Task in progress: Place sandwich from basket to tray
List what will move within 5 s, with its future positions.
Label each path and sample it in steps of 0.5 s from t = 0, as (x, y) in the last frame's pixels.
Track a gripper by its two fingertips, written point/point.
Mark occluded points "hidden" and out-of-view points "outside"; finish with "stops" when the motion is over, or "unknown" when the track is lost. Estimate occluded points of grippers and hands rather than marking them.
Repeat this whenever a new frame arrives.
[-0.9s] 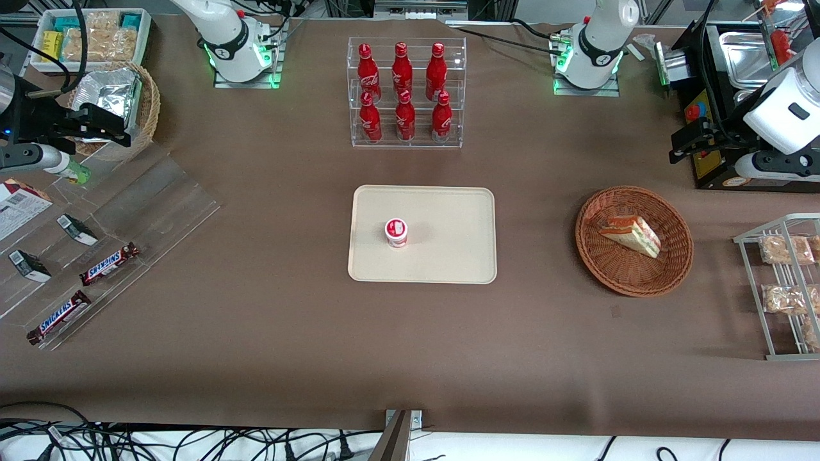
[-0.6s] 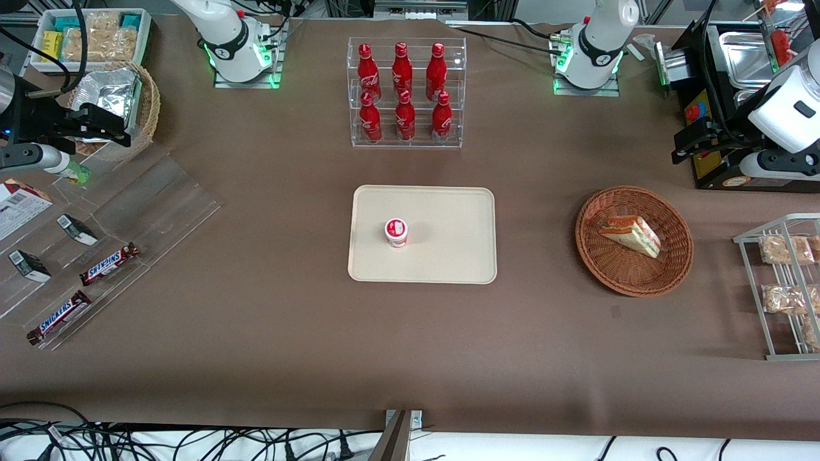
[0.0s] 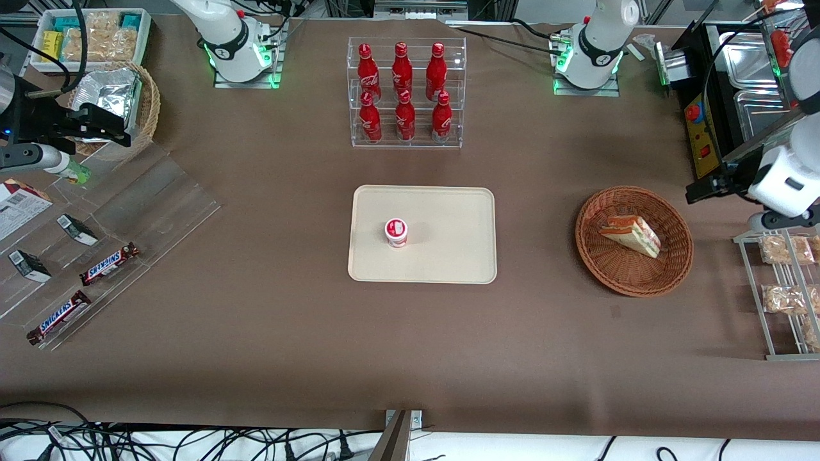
wrapped triangular sandwich: (632, 234) (632, 234) (632, 234) (632, 234) (632, 234) (632, 234) (645, 233) (650, 220) (584, 208) (514, 206) (477, 214)
gripper: (689, 199)/(736, 191) (659, 224)/(691, 203) (645, 235)/(666, 209) (638, 244)/(654, 216) (627, 245)/(642, 218) (631, 240)/(637, 229) (646, 237)/(650, 230) (656, 221)/(663, 215) (582, 205)/(591, 203) (507, 194)/(516, 194) (474, 202)/(481, 203)

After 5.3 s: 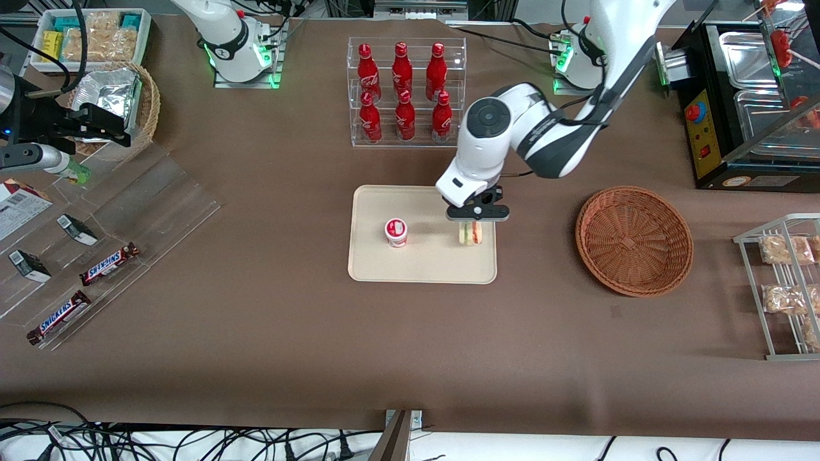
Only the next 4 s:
gripper: (465, 209)/(472, 209) (457, 212)/(464, 212) (456, 214)/(462, 214) (445, 216)/(470, 215) (466, 229)/(503, 216) (516, 239)/(553, 217) (567, 228)/(608, 207) (641, 205)/(689, 191) (682, 173)/(735, 172)

